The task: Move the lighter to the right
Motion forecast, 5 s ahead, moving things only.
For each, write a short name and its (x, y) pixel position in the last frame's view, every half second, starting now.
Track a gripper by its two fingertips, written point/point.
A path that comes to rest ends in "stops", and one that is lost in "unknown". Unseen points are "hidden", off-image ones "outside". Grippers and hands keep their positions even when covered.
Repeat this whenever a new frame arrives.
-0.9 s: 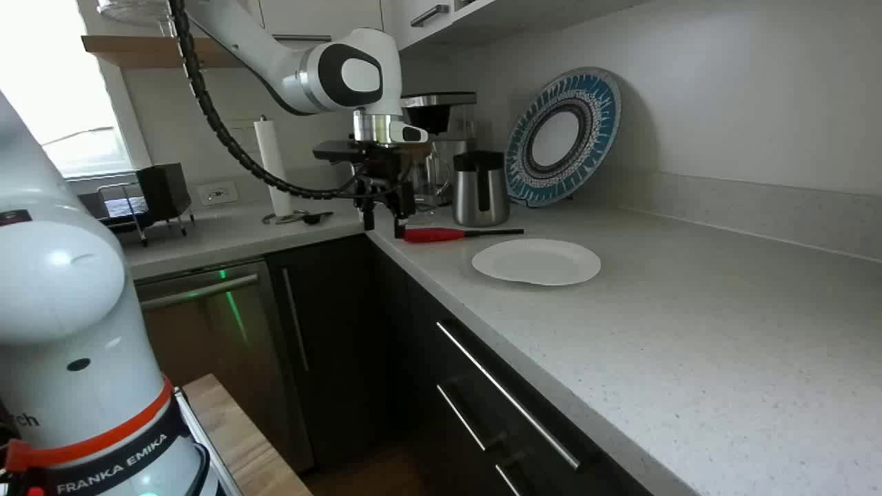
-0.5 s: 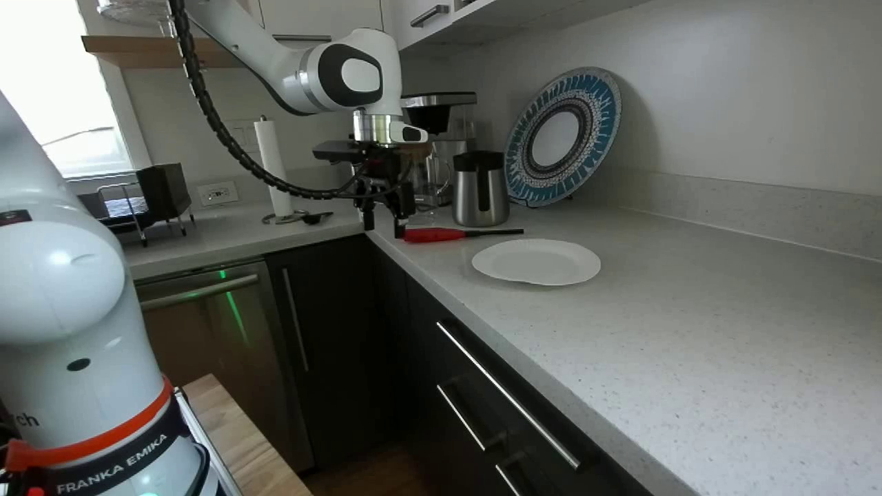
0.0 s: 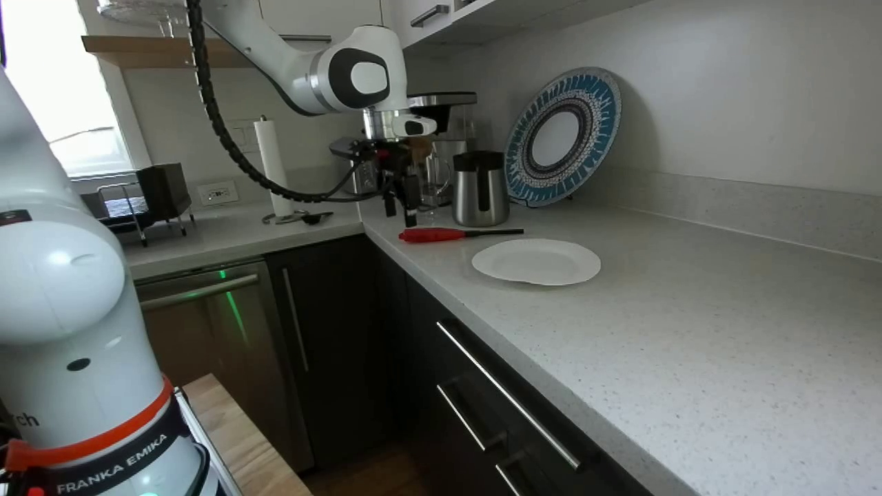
red and black utility lighter: (456, 234) (456, 234) (456, 234) (462, 230) (478, 217) (495, 204) (517, 190) (549, 174) (581, 159) (615, 165) (653, 194)
gripper: (412, 227)/(392, 218) (423, 224)/(415, 211) (430, 235)/(425, 222) (435, 240)/(430, 229) (439, 242)/(436, 237) (464, 220)/(460, 216) (500, 197)/(497, 198) (554, 171)/(547, 175) (562, 169)/(554, 173) (582, 172)/(573, 178) (635, 204)/(613, 211)

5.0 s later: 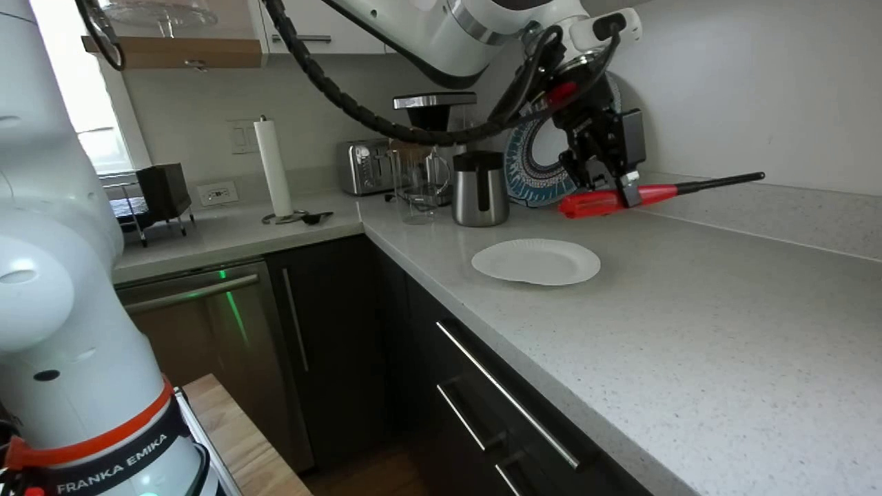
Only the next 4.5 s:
red and black utility lighter: (653, 194) (667, 238) (688, 256) (697, 272) (705, 277) (712, 290) stops
gripper: (635, 204)/(613, 211) (651, 249)/(627, 251) (671, 271)/(648, 269) (682, 288)/(658, 284) (690, 296)/(666, 292) (700, 297)/(671, 293) (699, 278)/(650, 272) (628, 213)/(591, 214) (516, 174)/(502, 180) (406, 140)/(407, 146)

